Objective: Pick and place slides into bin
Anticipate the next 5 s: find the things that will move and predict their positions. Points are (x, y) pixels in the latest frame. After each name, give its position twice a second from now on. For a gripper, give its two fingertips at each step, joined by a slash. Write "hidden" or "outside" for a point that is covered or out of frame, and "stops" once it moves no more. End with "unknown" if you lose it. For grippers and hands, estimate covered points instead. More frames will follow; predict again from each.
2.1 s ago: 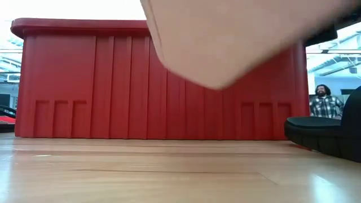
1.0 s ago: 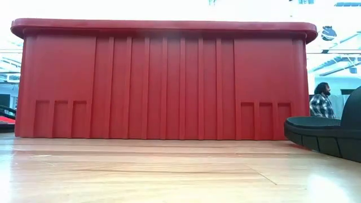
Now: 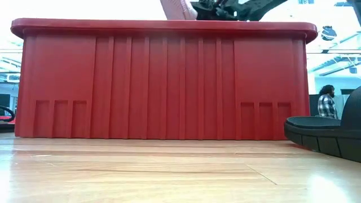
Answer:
pink slide sandal: (180, 15) (174, 18) (169, 13) (171, 17) hidden (148, 34) (147, 33) (146, 31) (145, 31) (141, 33) (137, 35)
left gripper: outside (117, 0)/(113, 0) (132, 14)/(129, 15) (139, 1)/(136, 6) outside (152, 15)/(139, 29) (153, 16)/(139, 29) (153, 18)/(140, 29) (151, 21)/(139, 29) (145, 21)/(135, 28) (138, 22)/(131, 28)
right gripper: (183, 7)/(184, 15) (178, 13)/(179, 21) (174, 10)/(175, 17) (175, 14)/(177, 22) (174, 33)/(176, 39) (163, 29)/(166, 37) (160, 27)/(162, 36) (159, 24)/(162, 37) (164, 22)/(167, 38) (173, 23)/(177, 39) (182, 23)/(185, 38)

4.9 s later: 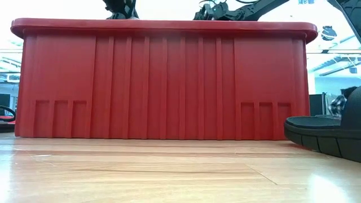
left gripper: (139, 20)/(132, 27) (131, 33)/(124, 37) (138, 45)/(130, 48) (147, 51)/(138, 55) (145, 53)/(130, 58) (133, 43)/(118, 48) (128, 32)/(115, 38) (130, 25)/(119, 33) outside outside outside
right gripper: (182, 24)/(185, 39) (180, 18)/(183, 33) (177, 16)/(181, 31) (177, 16)/(180, 30) (177, 16)/(180, 30) (176, 16)/(180, 30) (178, 11)/(178, 23) (182, 4)/(177, 14) outside outside outside

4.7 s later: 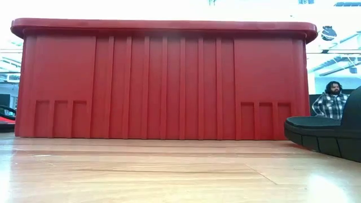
black slide sandal: (338, 129) (338, 129) (338, 129) (338, 129) (338, 129) (340, 129) (346, 130) (352, 130) (347, 109) (335, 72) (323, 35)

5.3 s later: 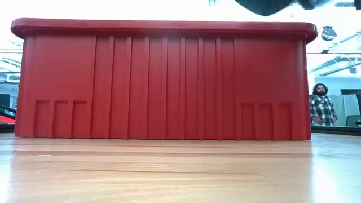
black slide sandal: (266, 1) hidden (197, 7) (190, 19) (196, 33) hidden hidden hidden hidden hidden hidden
left gripper: outside outside outside (124, 1)/(122, 7) (124, 4)/(121, 10) (124, 7)/(122, 13) (125, 8)/(124, 13) stops
right gripper: outside outside (199, 3)/(202, 11) (195, 16)/(199, 23) (196, 35)/(199, 41) (194, 42)/(198, 48) (188, 43)/(193, 48) (182, 48)/(187, 52) (174, 66)/(179, 70) (170, 81)/(176, 84) (170, 93)/(176, 96)

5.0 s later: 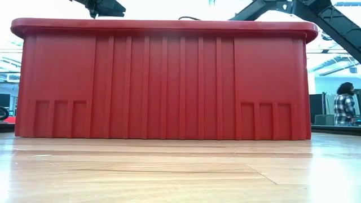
right gripper: (170, 93)/(176, 96) (168, 91)/(174, 95) (166, 89)/(171, 93) (164, 87)/(172, 94) (165, 86)/(176, 96) (166, 85)/(179, 98) (172, 56)/(182, 70) (169, 25)/(175, 38) outside outside outside

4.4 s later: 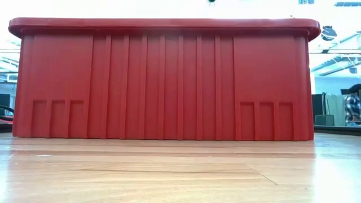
red plastic bin: (164, 78) (167, 78) (170, 77) (171, 77) (171, 78) (169, 78) (167, 79) stops

